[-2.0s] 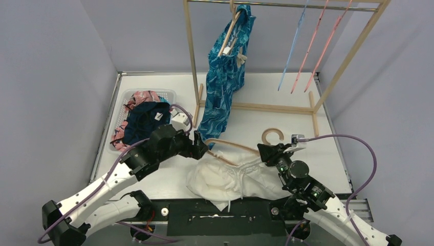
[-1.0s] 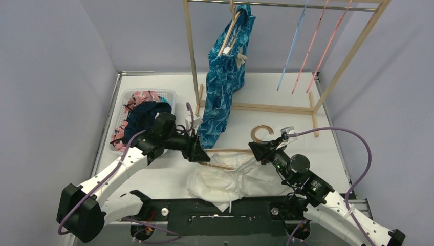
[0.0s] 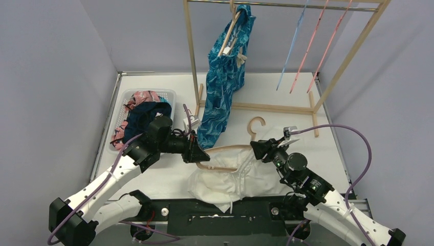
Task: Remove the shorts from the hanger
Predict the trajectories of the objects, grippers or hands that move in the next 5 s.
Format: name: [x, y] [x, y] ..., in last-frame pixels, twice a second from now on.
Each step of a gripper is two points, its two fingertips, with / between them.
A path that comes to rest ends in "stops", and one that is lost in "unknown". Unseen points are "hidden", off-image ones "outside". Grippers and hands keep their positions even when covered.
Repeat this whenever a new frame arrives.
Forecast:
beige hanger: [243, 152] [240, 146] [237, 139] [233, 133] [229, 127] [236, 111] [248, 84] [257, 51] [266, 39] [274, 27] [270, 34]
robot's left gripper: [209, 157]/[210, 157] [208, 155]/[208, 155] [206, 154]/[206, 154] [197, 143]/[197, 143] [194, 140]/[194, 140] [199, 125]/[199, 125] [220, 111]/[220, 112] [235, 87]/[235, 87] [247, 70]/[248, 70] [258, 61]/[259, 61] [251, 67]/[255, 69]
robot's right gripper: [252, 141]/[258, 140] [248, 142]/[258, 143] [262, 142]/[262, 142] [276, 153]/[276, 153] [265, 143]/[275, 149] [268, 139]/[278, 147] [270, 138]/[281, 147] [273, 139]/[285, 148] [273, 138]/[288, 146] [272, 140]/[289, 149] [277, 142]/[292, 153]

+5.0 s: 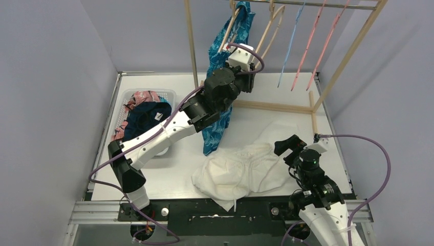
white shorts: [243, 171] [243, 171] [243, 171] [243, 171] [243, 171] [243, 171] [241, 169] [231, 170] [225, 170] [225, 170] [218, 164]
robot's left gripper: [250, 67]/[255, 69] [239, 80]/[257, 90] [211, 129]/[224, 139] [225, 148]/[236, 158] [239, 148]/[248, 160] [242, 148]/[251, 159] [241, 155]/[241, 155] [239, 139]/[239, 139] [223, 164]/[233, 175] [228, 171]/[236, 180] [222, 163]/[223, 163]
robot's right gripper: [277, 142]/[291, 153] [275, 147]/[289, 157] [276, 151]/[288, 164] [277, 149]/[286, 164] [277, 148]/[288, 164] [273, 150]/[282, 165] [270, 150]/[279, 166] [267, 147]/[275, 163] [270, 146]/[276, 162] [268, 151]/[273, 167] [269, 152]/[274, 169]

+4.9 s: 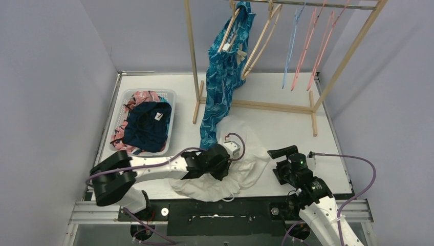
white shorts: [223, 168] [205, 155] [188, 143] [171, 141] [153, 130] [144, 103] [138, 100] [139, 104] [139, 101] [142, 112] [142, 118]
robot's left gripper: [225, 171]/[226, 172] [192, 138]/[193, 138] [181, 133]/[182, 133] [160, 138]/[161, 138] [138, 130]/[139, 129] [146, 85]/[147, 86] [134, 102]/[135, 102] [147, 110]/[148, 110] [126, 75]/[127, 74] [142, 104]/[143, 103] [141, 116]/[141, 116]

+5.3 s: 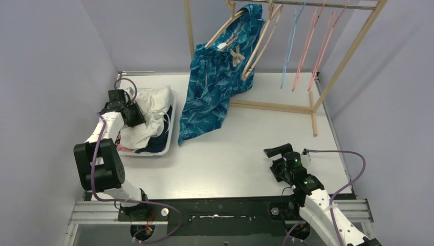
blue patterned shorts: [218, 76] [218, 76] [218, 76] [218, 76] [218, 76] [218, 76] [218, 76] [218, 76] [220, 75] [223, 74] [227, 73]
robot's left gripper: [144, 122]/[145, 122] [121, 103]/[135, 99] [152, 89]/[163, 87] [160, 112]/[165, 111] [158, 93]/[169, 91] [167, 104]/[177, 103] [180, 97]/[189, 101] [185, 69]/[197, 77] [209, 61]/[215, 64] [209, 47]/[218, 53] [219, 50]/[220, 50]
robot's right gripper: [265, 151]/[271, 167] [266, 151]/[273, 167] [267, 152]/[275, 169] [270, 155]/[277, 171] [267, 147]/[274, 160] [267, 145]/[274, 156] [264, 142]/[271, 153] [264, 142]/[271, 154] [262, 144]/[270, 156] stops

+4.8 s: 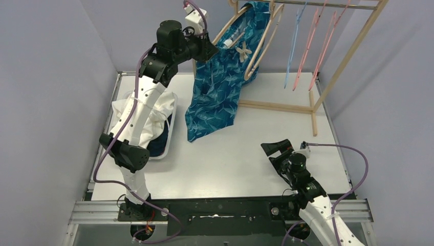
blue patterned shorts: [224, 73] [231, 72] [235, 78] [227, 110] [228, 138] [231, 149] [230, 151] [230, 153] [237, 161] [241, 163] [241, 163]
beige hanger: [235, 24] [237, 25] [236, 37] [227, 96] [233, 140] [237, 153] [233, 152] [236, 149] [246, 149] [245, 154] [242, 157]
robot's left gripper: [217, 48]/[218, 48] [224, 50]/[225, 50] [215, 61]/[215, 62] [201, 118]/[202, 119] [216, 164]/[217, 164] [220, 170]/[220, 171] [217, 172]/[218, 173] [209, 164]/[210, 166] [200, 167]/[210, 173] [197, 159]/[210, 168] [206, 161]/[206, 161]
robot's right gripper: [263, 145]/[270, 157] [263, 146]/[270, 159] [263, 146]/[270, 159] [258, 141]/[265, 151] [249, 137]/[257, 136] [235, 144]/[247, 139] [237, 144]/[243, 142] [245, 133]/[247, 132] [264, 132]/[266, 132] [253, 139]/[256, 139] [249, 141]/[251, 141]

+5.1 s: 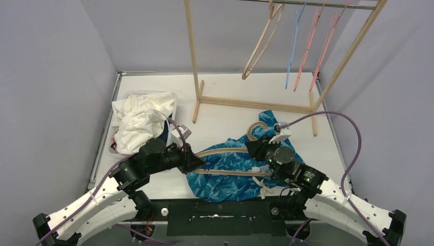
beige hanger: [241, 157] [210, 141] [190, 135] [195, 133] [203, 134] [205, 134] [207, 135] [203, 134] [190, 112] [207, 68] [219, 41]
robot's left gripper: [204, 160]/[204, 160] [185, 151]/[186, 151] [170, 139]/[170, 140] [172, 121]/[172, 122] [184, 141]/[184, 141] [186, 145]/[186, 145] [179, 151]/[186, 154] [176, 156]/[176, 156] [164, 141]/[164, 141] [184, 102]/[184, 102] [193, 75]/[193, 75]
robot's right gripper: [248, 141]/[251, 141] [254, 140]/[265, 146] [260, 139]/[274, 146] [253, 141]/[269, 146] [213, 130]/[226, 131] [210, 118]/[217, 119] [211, 116]/[213, 116] [211, 118]/[213, 117] [216, 119]/[225, 118] [238, 136]/[249, 135] [241, 139]/[252, 140]

